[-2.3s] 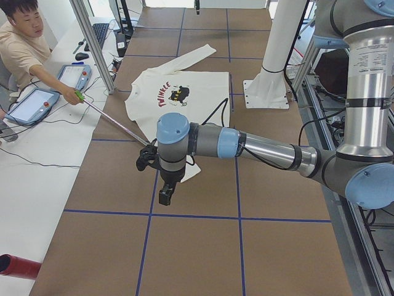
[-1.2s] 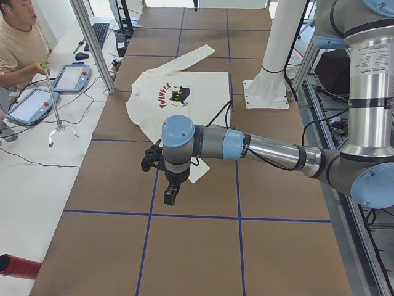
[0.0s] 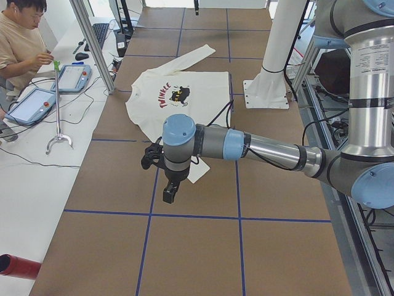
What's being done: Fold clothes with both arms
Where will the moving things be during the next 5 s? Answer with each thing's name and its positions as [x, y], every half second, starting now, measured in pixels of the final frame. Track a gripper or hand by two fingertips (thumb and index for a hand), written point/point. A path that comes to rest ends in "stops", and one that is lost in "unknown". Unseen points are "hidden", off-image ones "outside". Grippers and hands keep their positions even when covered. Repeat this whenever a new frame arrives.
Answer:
hand (person's right) on the left: [51, 57]/[54, 59] [50, 49]/[52, 49] [48, 40]/[50, 39] [47, 32]/[49, 28] [49, 31]/[52, 27] [50, 31]/[52, 27] [48, 32]/[50, 28] [45, 33]/[48, 30] stops
robot's left gripper: [171, 200]/[181, 179] [170, 194]/[181, 174] [169, 192]/[180, 172] [169, 192]/[179, 172] [169, 192]/[179, 172] [169, 192]/[179, 172] [169, 191]/[179, 171] [168, 190]/[179, 170] [167, 187]/[179, 167] [174, 178]/[182, 159] [180, 184]/[182, 165]
robot's right gripper: [198, 17]/[197, 13] [202, 36]/[202, 31] [206, 44]/[207, 40] [207, 46]/[208, 43] [206, 49]/[206, 46] [206, 47]/[206, 47] [202, 49]/[202, 49] [184, 68]/[184, 68] [178, 102]/[178, 102] [175, 111]/[178, 108] [169, 85]/[175, 82]

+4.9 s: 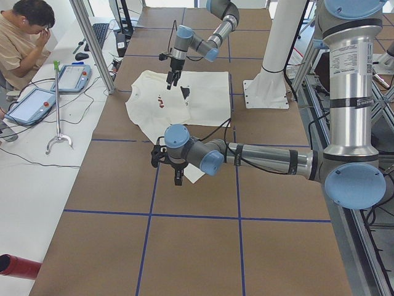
hand (person's right) on the left: [44, 33]/[46, 28] [44, 33]/[46, 28] [43, 34]/[46, 29] [44, 37]/[46, 34] [47, 39]/[49, 37] [51, 41]/[53, 39] [49, 39]/[52, 37] [35, 28]/[37, 23] [26, 25]/[27, 20] [27, 32]/[27, 28] [33, 43]/[34, 42]
robot's left gripper: [180, 182]/[182, 163] [185, 184]/[185, 167] [190, 185]/[190, 170] [192, 185]/[191, 175] [194, 182]/[193, 177] [193, 156]/[193, 155] [181, 109]/[181, 109] [171, 74]/[171, 74] [180, 66]/[179, 64] [177, 69]/[173, 59] [179, 86]/[175, 73]
robot's right gripper: [169, 90]/[175, 87] [173, 61]/[179, 59] [176, 54]/[180, 52] [176, 54]/[181, 53] [176, 55]/[181, 53] [178, 52]/[183, 51] [182, 42]/[185, 41] [183, 33]/[186, 32] [184, 31]/[187, 30] [189, 38]/[192, 37] [209, 63]/[212, 60]

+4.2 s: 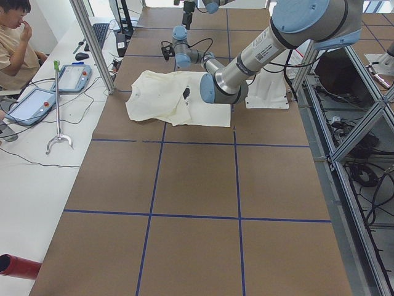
hand (person's right) on the left: [24, 26]/[23, 21] [30, 37]/[31, 35] [36, 49]/[38, 48] [42, 60]/[45, 62] [50, 59]/[54, 58] [58, 57]/[62, 54] outside outside outside outside outside
robot's left gripper: [179, 67]/[178, 63] [178, 78]/[174, 66] [179, 89]/[176, 77] [178, 92]/[175, 79] [181, 94]/[178, 82] [200, 99]/[197, 89] [224, 117]/[221, 109] [231, 128]/[228, 120] [231, 129]/[229, 123] [230, 124]/[230, 124] [231, 120]/[231, 120]
robot's right gripper: [185, 32]/[188, 31] [197, 50]/[201, 48] [219, 70]/[222, 66] [225, 74]/[227, 71] [225, 75]/[227, 72] [227, 74]/[227, 74] [227, 73]/[227, 73] stops

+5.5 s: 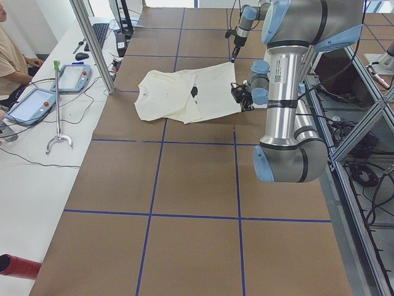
cream long-sleeve shirt: [188, 94] [181, 95] [174, 96] [169, 97] stops
hand (person's left) on the right: [38, 64]/[42, 65] [38, 64]/[42, 65] [38, 64]/[42, 65] [39, 63]/[43, 65] [43, 60]/[47, 62] [32, 39]/[32, 36] [22, 24]/[19, 19] [25, 30]/[23, 27] [34, 45]/[35, 44] [43, 60]/[46, 61] [43, 61]/[47, 62]
robot's left gripper: [243, 110]/[243, 110] [222, 100]/[222, 100] [182, 104]/[182, 104] [155, 113]/[155, 113] [149, 119]/[149, 118] [149, 117]/[148, 108] [154, 114]/[153, 104] [155, 114]/[154, 104] stops
robot's right gripper: [232, 63]/[232, 63] [217, 58]/[217, 58] [183, 60]/[184, 60] [165, 65]/[165, 65] [159, 69]/[160, 68] [163, 67]/[167, 64] [185, 70]/[191, 66] [188, 72]/[195, 69] [193, 70]/[194, 69] [211, 60]/[211, 60] [198, 66]/[200, 65]

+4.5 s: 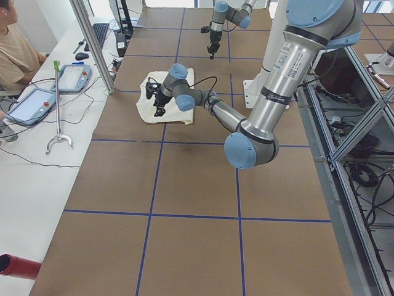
cream long-sleeve shirt: [167, 97] [167, 97] [167, 97] [167, 97] [169, 96] [185, 90] [200, 83] [205, 81] [205, 81] [203, 83] [195, 87]
hand (person's left) on the right: [43, 60]/[47, 62] [43, 61]/[47, 62] [43, 61]/[46, 62] [40, 63]/[44, 64] [31, 68]/[35, 70] [32, 66]/[37, 68] [33, 63]/[38, 67] [35, 61]/[40, 62] [37, 57]/[42, 56] [38, 56]/[43, 53] [36, 59]/[41, 59]
robot's left gripper: [156, 116]/[155, 107] [156, 117]/[155, 107] [156, 117]/[155, 107] [156, 117]/[155, 107] [156, 117]/[155, 107] [161, 112]/[159, 102] [185, 99]/[182, 89] [205, 103]/[201, 95] [207, 108]/[203, 102] [205, 108]/[204, 107] [187, 109]/[187, 109]
robot's right gripper: [211, 60]/[211, 60] [197, 66]/[199, 66] [189, 71]/[196, 69] [189, 72]/[194, 70] [192, 69]/[193, 69] [225, 59]/[225, 59] [239, 60]/[241, 58] [226, 55]/[232, 52] [224, 55]/[230, 52] stops

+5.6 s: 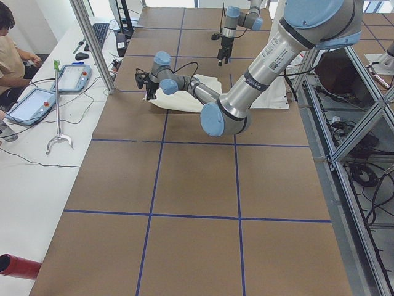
hand (person's left) on the right: [34, 62]/[39, 66] [37, 63]/[41, 66] [39, 64]/[44, 65] [38, 63]/[43, 66] [37, 63]/[42, 66] [36, 63]/[41, 66] [35, 63]/[39, 66] [33, 63]/[38, 67] [21, 50]/[20, 48] [13, 44]/[8, 38] [12, 44]/[6, 39]
robot's left gripper: [149, 100]/[148, 99] [157, 96]/[155, 88] [161, 97]/[159, 88] [162, 97]/[159, 89] [162, 97]/[159, 89] [162, 98]/[160, 89] [163, 98]/[160, 89] [181, 97]/[177, 88] [210, 107]/[205, 99] [220, 113]/[214, 106] [220, 113]/[218, 110]
robot's right gripper: [220, 66]/[226, 64] [215, 76]/[221, 73] [212, 82]/[218, 79] [213, 83]/[218, 80] [214, 84]/[219, 81] [215, 84]/[216, 83] [215, 82]/[215, 82] stops

